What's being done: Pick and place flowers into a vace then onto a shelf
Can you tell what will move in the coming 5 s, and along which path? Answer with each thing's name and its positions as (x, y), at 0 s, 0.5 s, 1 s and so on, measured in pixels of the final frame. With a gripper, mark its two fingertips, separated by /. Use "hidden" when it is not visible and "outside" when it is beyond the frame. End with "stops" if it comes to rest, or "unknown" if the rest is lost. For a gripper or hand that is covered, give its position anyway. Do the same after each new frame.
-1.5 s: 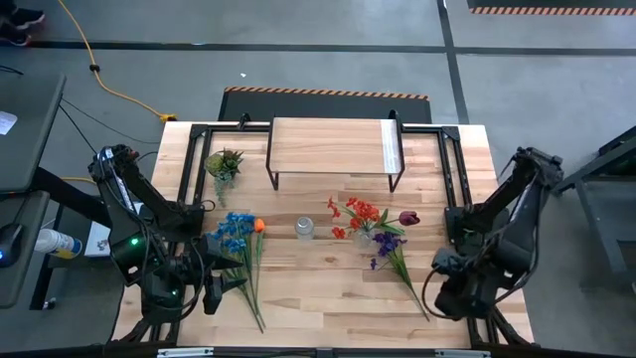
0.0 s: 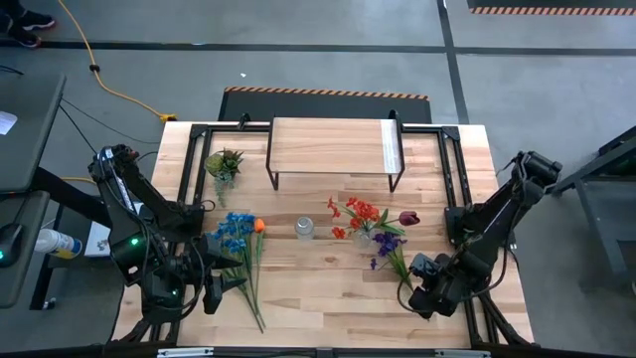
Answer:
purple iris flower bunch: (396, 262) (396, 262) (396, 262) (396, 262) (396, 261) (398, 261) (411, 263) (425, 261) (426, 246) (428, 231) (418, 248)
robot's right gripper: (415, 298)/(422, 287) (409, 298)/(417, 288) (411, 287)/(419, 277) (408, 288)/(416, 279) (407, 284)/(413, 276) (413, 280)/(413, 280) (435, 289)/(436, 288) (445, 280)/(445, 279) (446, 261)/(447, 261) (447, 254)/(448, 254) (441, 271)/(442, 270)

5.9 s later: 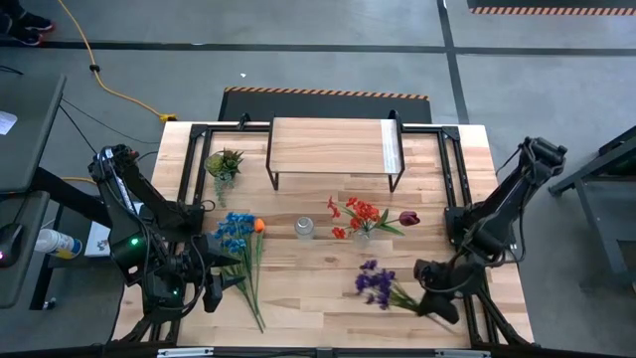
purple iris flower bunch: (394, 293) (386, 263) (429, 249) (467, 259) (521, 265) (506, 251) (491, 238) (473, 224) (444, 211) (430, 209) (424, 212)
robot's right gripper: (417, 315)/(417, 315) (385, 290)/(385, 290) (394, 270)/(394, 269) (412, 273)/(412, 272) (456, 285)/(456, 284) (456, 285)/(456, 284) (443, 272)/(443, 271) (418, 235)/(417, 234) (400, 219)/(400, 218) (391, 217)/(391, 216) (391, 219)/(391, 218)

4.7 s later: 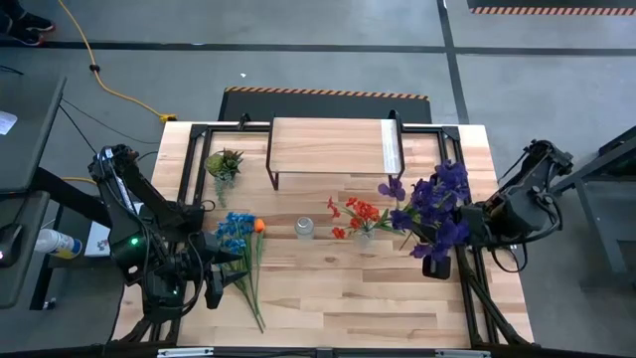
purple iris flower bunch: (425, 210) (422, 213) (423, 220) (404, 235) (384, 250) (369, 257) (360, 252) (338, 264) (322, 267) (325, 258) (349, 242)
robot's right gripper: (391, 218)/(391, 217) (390, 219)/(390, 218) (390, 224)/(390, 223) (391, 236)/(391, 235) (389, 275)/(389, 274) (370, 266)/(370, 265) (368, 251)/(368, 251) (353, 266)/(353, 265) (341, 257)/(341, 256) (341, 251)/(341, 250) (365, 225)/(365, 224)

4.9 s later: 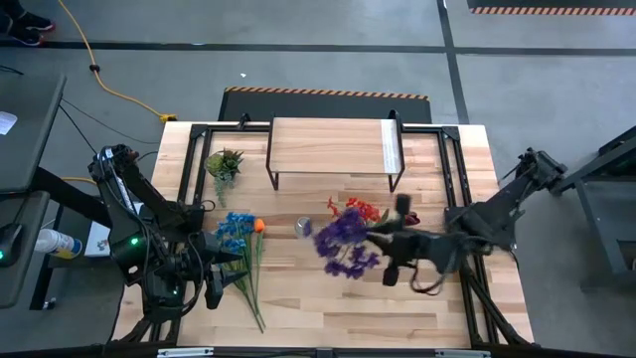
purple iris flower bunch: (347, 244) (357, 236) (372, 229) (375, 234) (368, 238) (360, 235) (356, 235) (353, 233) (349, 233) (347, 233) (344, 228)
robot's right gripper: (357, 232)/(357, 231) (374, 225)/(374, 225) (375, 228)/(376, 228) (373, 240)/(374, 240) (365, 243)/(366, 242) (359, 237)/(360, 237) (360, 236)/(360, 236) (358, 234)/(358, 233) (356, 235)/(356, 235) (355, 236)/(356, 236) (355, 227)/(356, 227)

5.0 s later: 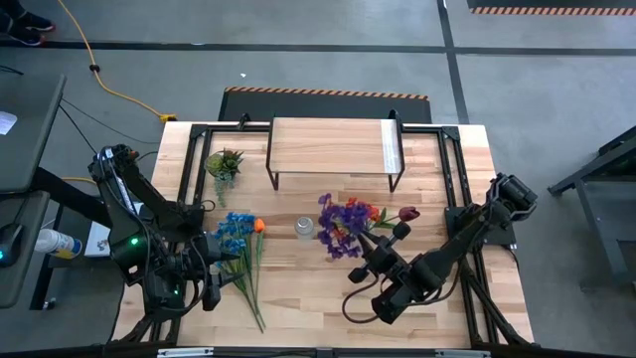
robot's left gripper: (240, 257)/(244, 275) (240, 257)/(244, 274) (239, 256)/(244, 274) (236, 259)/(240, 277) (211, 261)/(214, 279) (199, 253)/(202, 271) stops

